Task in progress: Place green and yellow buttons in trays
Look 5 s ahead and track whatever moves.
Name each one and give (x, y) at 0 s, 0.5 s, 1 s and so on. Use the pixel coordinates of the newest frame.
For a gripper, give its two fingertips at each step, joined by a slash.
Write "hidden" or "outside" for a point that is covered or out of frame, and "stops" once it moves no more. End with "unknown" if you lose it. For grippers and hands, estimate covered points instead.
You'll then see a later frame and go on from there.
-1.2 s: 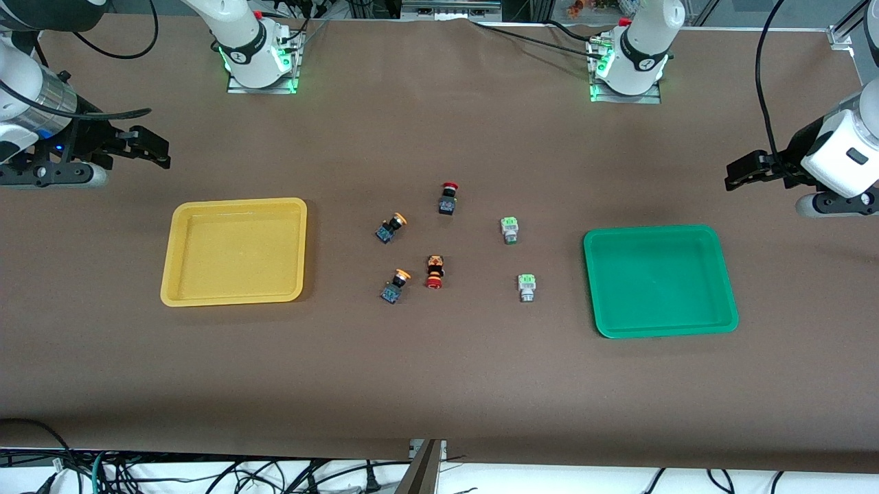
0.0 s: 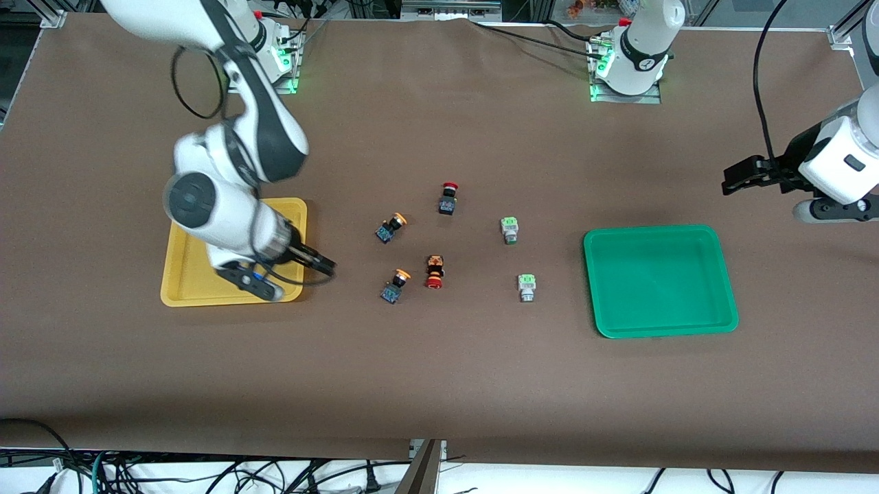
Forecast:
yellow push button: (394, 285) (394, 285) (394, 285) (351, 286) (274, 274) (243, 263) (246, 258) (247, 257) (247, 257) (247, 257) hidden
yellow push button: (390, 228) (390, 228) (390, 228) (390, 228) (390, 228) (390, 228) (390, 228) (391, 229) (391, 231) (332, 242) (276, 249)
green push button: (510, 229) (510, 229) (510, 229) (510, 229) hidden hidden hidden hidden hidden hidden (677, 275)
robot's left gripper: (724, 189)/(777, 187) (687, 199)/(737, 193) (638, 214)/(686, 204) (550, 266)/(590, 254) (507, 260)/(543, 250) (485, 226)/(519, 219) (491, 223)/(517, 218) (498, 226)/(513, 223) (564, 250)/(581, 251) (649, 265)/(665, 268) (670, 268)/(685, 270)
robot's right gripper: (293, 250)/(327, 267) (378, 273)/(405, 295) (395, 276)/(412, 290) (361, 282)/(372, 288) (253, 264)/(266, 267) (234, 246)/(259, 251) (299, 228)/(330, 246) (371, 221)/(396, 243) (390, 223)/(405, 236) (324, 233)/(336, 240) (269, 239)/(282, 243)

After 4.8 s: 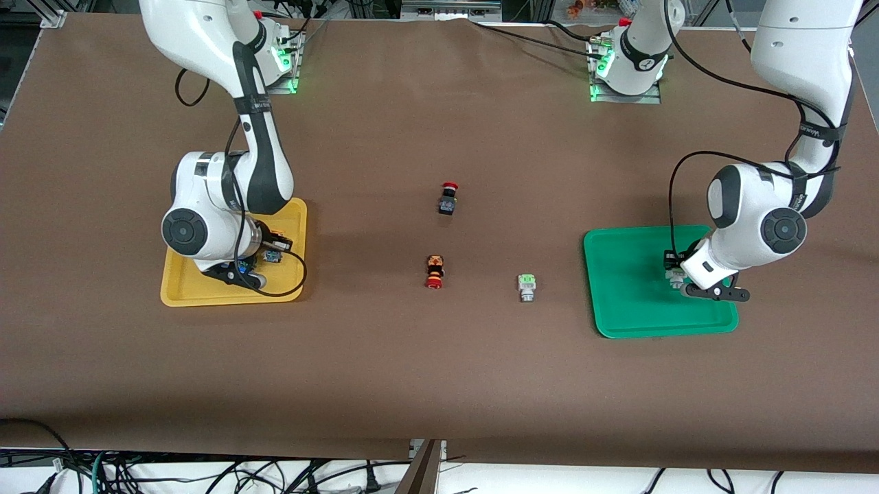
green push button: (526, 287) (526, 287) (526, 287) (526, 287) hidden hidden hidden (641, 285) (638, 280) stops
robot's left gripper: (667, 266)/(683, 268) (666, 270)/(692, 272) (595, 281)/(632, 281) (518, 282)/(554, 280) (512, 283)/(539, 281) (521, 284)/(537, 283) (611, 287)/(628, 290) (633, 277)/(648, 281) (633, 275)/(656, 281) (682, 269)/(726, 279) (740, 229)/(793, 232)
robot's right gripper: (271, 237)/(284, 242) (265, 239)/(286, 245) (255, 236)/(293, 246) (196, 194)/(241, 200) (168, 168)/(216, 172) (136, 164)/(184, 167) (128, 165)/(176, 169) (112, 170)/(163, 174) stops

